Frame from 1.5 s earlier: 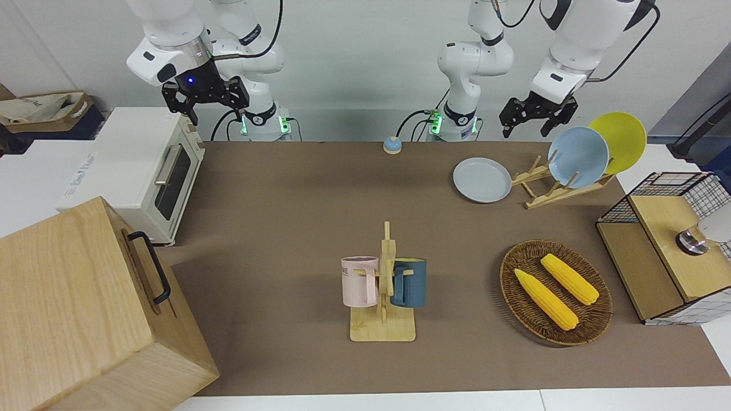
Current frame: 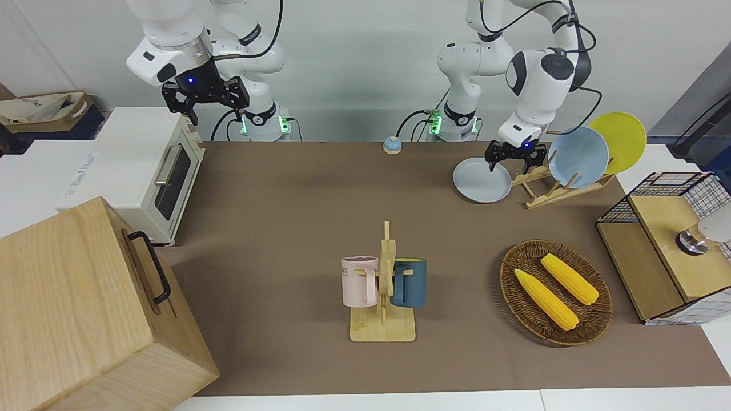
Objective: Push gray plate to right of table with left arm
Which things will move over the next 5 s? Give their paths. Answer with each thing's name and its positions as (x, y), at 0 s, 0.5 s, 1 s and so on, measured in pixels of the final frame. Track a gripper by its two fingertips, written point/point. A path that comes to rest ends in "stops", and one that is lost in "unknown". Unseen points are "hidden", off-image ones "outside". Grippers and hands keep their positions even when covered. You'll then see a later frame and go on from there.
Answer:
gray plate: (482, 179) (482, 179) (482, 179) (482, 179) (480, 180) (479, 181) (479, 182) (469, 185) (454, 191) (441, 197) (427, 198)
right gripper: (491, 171)/(524, 175) (487, 188)/(516, 192) (488, 192)/(517, 197) (495, 194)/(514, 198) (500, 195)/(506, 197) (500, 195)/(506, 196) (500, 195)/(506, 195) (491, 196)/(497, 196) (477, 198)/(482, 197) (464, 200)/(470, 199) (449, 199)/(455, 197)

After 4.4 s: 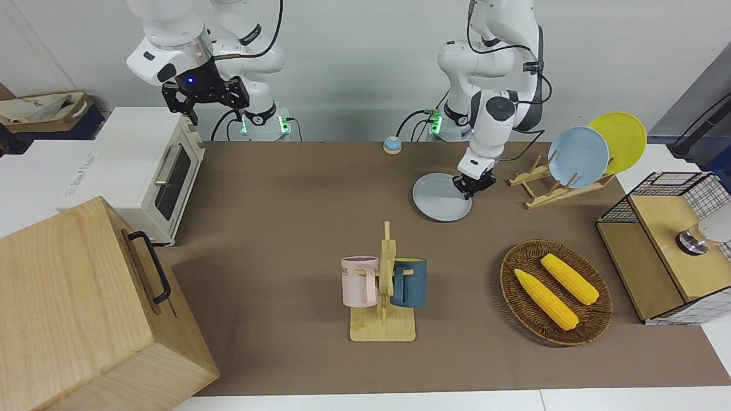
gray plate: (442, 196) (436, 198) (391, 198) (364, 198) (344, 199) (337, 199) (329, 200) stops
right gripper: (465, 200)/(471, 199) (458, 200)/(464, 198) (413, 196)/(419, 194) (386, 196)/(392, 193) (367, 196)/(374, 192) (360, 197)/(368, 194) (353, 198)/(362, 195) (358, 191)/(385, 186) (364, 187)/(396, 183) (445, 156)/(481, 154) (491, 132)/(530, 132)

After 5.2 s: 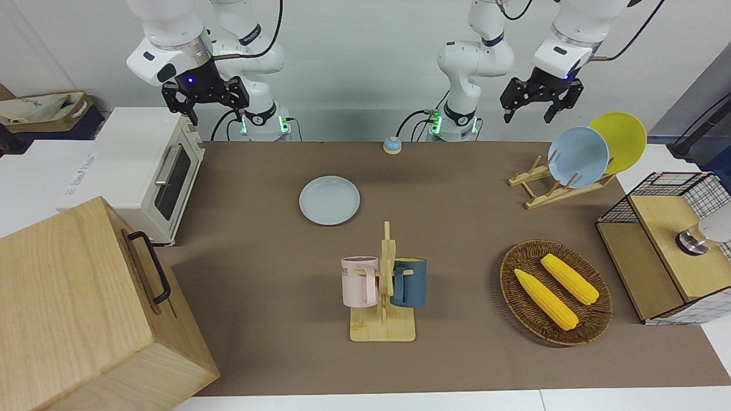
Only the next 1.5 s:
right gripper: (506, 123)/(546, 123) (510, 128)/(550, 128) (514, 133)/(554, 132) (517, 137)/(557, 136)

